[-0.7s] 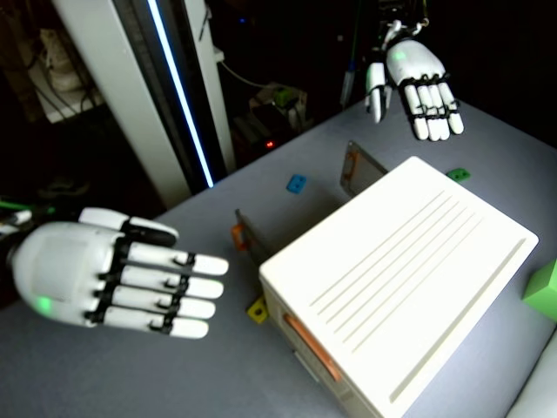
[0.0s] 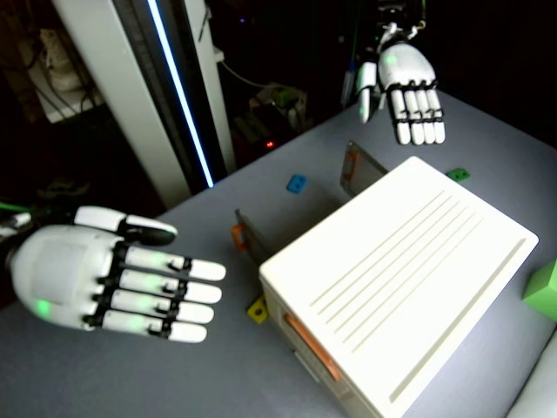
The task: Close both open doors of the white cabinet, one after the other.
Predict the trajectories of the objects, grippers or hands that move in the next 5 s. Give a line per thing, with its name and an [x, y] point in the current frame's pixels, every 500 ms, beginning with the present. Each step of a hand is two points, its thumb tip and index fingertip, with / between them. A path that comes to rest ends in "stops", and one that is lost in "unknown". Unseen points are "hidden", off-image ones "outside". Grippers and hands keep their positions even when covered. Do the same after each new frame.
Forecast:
translucent cabinet door with orange handle: [363, 176] [360, 179] [357, 182] [353, 185] hidden hidden hidden hidden hidden hidden hidden
translucent cabinet door with orange handle: [252, 245] [252, 245] [252, 245] [252, 245] [252, 245] [252, 245] [252, 245] [252, 245] [259, 241] [266, 237] hidden
left robot hand: [175, 234]/[225, 272] [175, 234]/[225, 274] [175, 234]/[225, 276] [175, 234]/[225, 278] [175, 234]/[225, 278] [175, 233]/[226, 276] [177, 225]/[229, 263] [179, 217]/[233, 250] [190, 209]/[246, 236] [203, 200]/[261, 221] [215, 196]/[274, 214]
right robot hand: [364, 122]/[405, 143] [352, 127]/[386, 152] [341, 133]/[367, 161] [329, 138]/[348, 171] [323, 146]/[339, 178] [320, 150]/[335, 182] [327, 141]/[347, 171] [334, 131]/[359, 159] [344, 123]/[381, 147] [354, 117]/[406, 134] [355, 116]/[406, 133]

